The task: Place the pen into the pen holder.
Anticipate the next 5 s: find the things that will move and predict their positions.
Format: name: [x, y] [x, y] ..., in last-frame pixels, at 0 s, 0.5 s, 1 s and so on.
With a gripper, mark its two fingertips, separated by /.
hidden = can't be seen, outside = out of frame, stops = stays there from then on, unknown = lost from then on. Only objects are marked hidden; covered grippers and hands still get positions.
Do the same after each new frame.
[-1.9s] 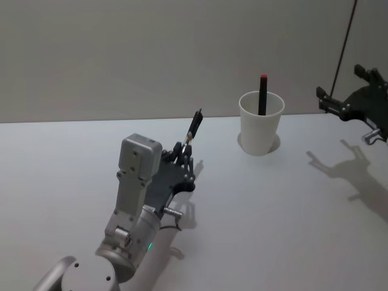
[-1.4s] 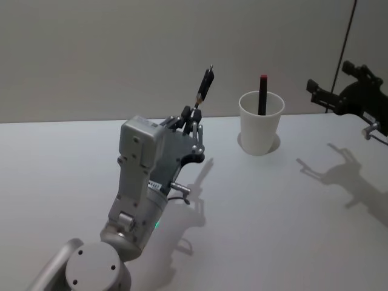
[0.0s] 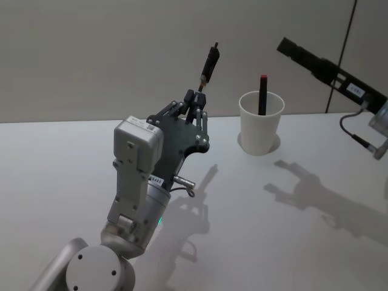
robot's right gripper: [281, 43]/[290, 47] [266, 63]/[277, 68] [238, 81]/[251, 87] [216, 73]/[228, 82] [202, 60]/[214, 72] [194, 52]/[206, 65] [194, 53]/[207, 66] [196, 54]/[207, 65] [199, 57]/[204, 62] [203, 60]/[205, 62] [203, 60]/[204, 62]

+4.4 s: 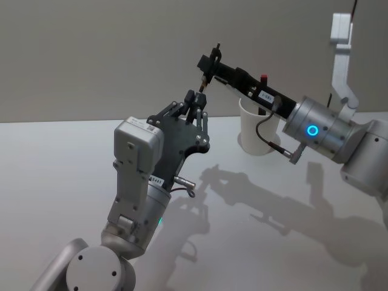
black click pen: [202, 87] [203, 87] [203, 87] [204, 86] [208, 80] [213, 74] [226, 64] [253, 48] [281, 31] [296, 26] [297, 37]
robot's left gripper: [194, 94]/[201, 97] [194, 94]/[201, 97] [194, 94]/[201, 97] [188, 90]/[208, 97] [178, 86]/[220, 101] [175, 85]/[222, 103] stops
robot's right gripper: [202, 59]/[204, 61] [203, 60]/[204, 62] [203, 60]/[204, 62] [203, 60]/[204, 62] [203, 60]/[204, 62] [207, 53]/[209, 54] [228, 32]/[231, 33] [256, 18]/[259, 19] [288, 5]/[292, 6] outside [296, 15]/[301, 14]

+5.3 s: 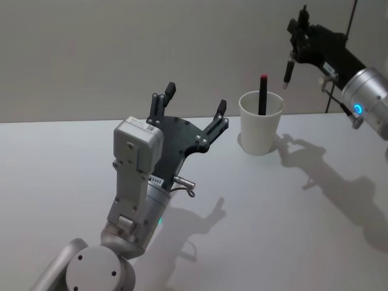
black click pen: [295, 46] [288, 56] [278, 65] [273, 81] [273, 101] [273, 109] stops
robot's left gripper: [175, 85]/[222, 103] [175, 85]/[222, 103] [175, 85]/[222, 103] [175, 85]/[222, 103] [175, 85]/[222, 103] [175, 85]/[222, 103] [175, 85]/[222, 103] [173, 91]/[217, 109] [163, 101]/[202, 120] stops
robot's right gripper: [292, 22]/[297, 21] [283, 31]/[289, 29] [275, 42]/[281, 40] [263, 49]/[271, 47] [251, 53]/[275, 45] [262, 47]/[297, 37] [315, 42]/[354, 35] [330, 50]/[369, 43] [319, 79]/[358, 70] [308, 108]/[348, 97] [299, 133]/[340, 120]

